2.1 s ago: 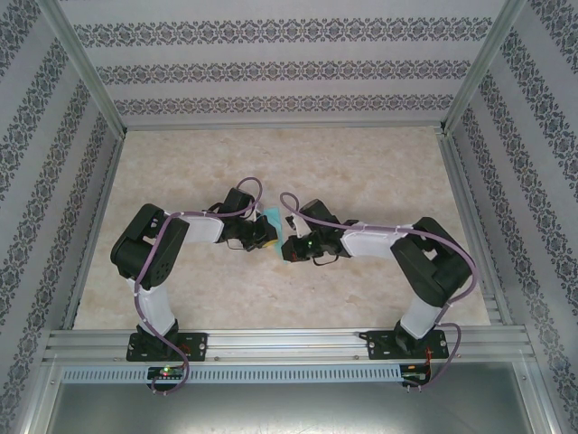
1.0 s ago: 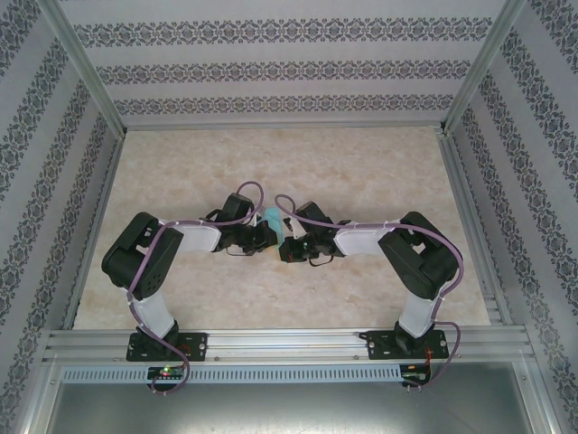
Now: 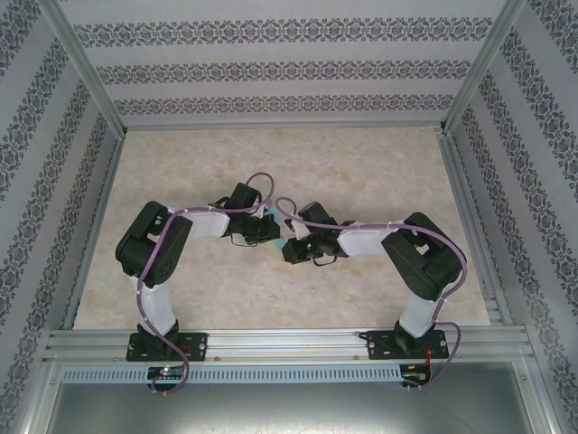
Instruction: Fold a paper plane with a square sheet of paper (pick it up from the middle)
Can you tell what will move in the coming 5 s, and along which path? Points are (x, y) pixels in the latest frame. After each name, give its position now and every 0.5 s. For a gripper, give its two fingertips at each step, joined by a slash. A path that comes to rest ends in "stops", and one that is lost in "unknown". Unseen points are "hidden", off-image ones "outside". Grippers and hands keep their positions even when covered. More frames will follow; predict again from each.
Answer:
robot's left gripper: (279, 236)/(280, 236) (273, 231)/(274, 230) (256, 214)/(257, 213) (240, 204)/(241, 203) (268, 227)/(269, 227) (269, 225)/(270, 225) (270, 223)/(271, 223) (270, 223)/(271, 223) (271, 223)/(271, 223) (271, 221)/(272, 221) (258, 213)/(278, 208)
robot's right gripper: (286, 257)/(286, 257) (286, 257)/(286, 257) (288, 257)/(288, 257) (288, 258)/(288, 258) (288, 259)/(288, 259) (291, 260)/(291, 260) (272, 238)/(272, 238) (276, 241)/(276, 241) (290, 256)/(290, 256) (305, 265)/(305, 265) (306, 216)/(326, 219)

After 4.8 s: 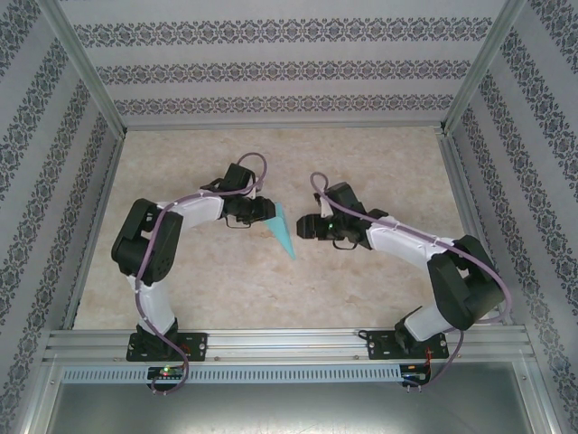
turquoise folded paper: (278, 227) (277, 228) (279, 229) (280, 225) (282, 219) (284, 213) (285, 221) (286, 228) stops
robot's left gripper: (264, 217)/(274, 215) (262, 219)/(288, 217) (264, 228)/(282, 227) (263, 228)/(277, 226) (266, 228)/(267, 228) (273, 213)/(274, 213) (279, 224)/(279, 224) stops
robot's right gripper: (300, 230)/(315, 230) (316, 220)/(340, 226) (320, 218)/(344, 225) (320, 221)/(342, 228) (319, 222)/(341, 230) (320, 216)/(341, 221) (291, 223)/(307, 225) (287, 230)/(300, 231) (282, 234)/(294, 235) (278, 239)/(292, 241) (278, 243)/(290, 244)

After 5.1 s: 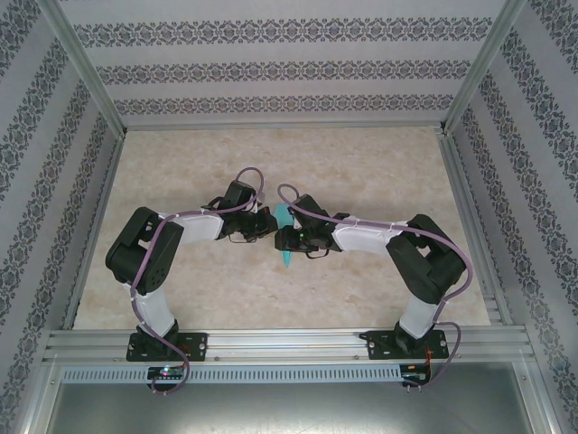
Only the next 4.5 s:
turquoise folded paper: (284, 231) (284, 231) (292, 231) (295, 221) (299, 212) (302, 203) (303, 195) (303, 190) stops
robot's left gripper: (277, 229)/(278, 228) (278, 229)/(278, 229) (264, 226)/(274, 220) (225, 223)/(251, 211) (221, 222)/(248, 210) (215, 221)/(242, 208) (210, 223)/(237, 210) (188, 209)/(217, 196) (141, 215)/(173, 201) (155, 215)/(187, 210)
robot's right gripper: (279, 244)/(290, 245) (286, 244)/(291, 244) (295, 241)/(296, 241) (309, 234)/(313, 234) (310, 239)/(314, 239) (304, 202)/(306, 202) (306, 202)/(310, 202) (302, 192)/(315, 192) (374, 172)/(408, 180) (387, 200)/(419, 204)

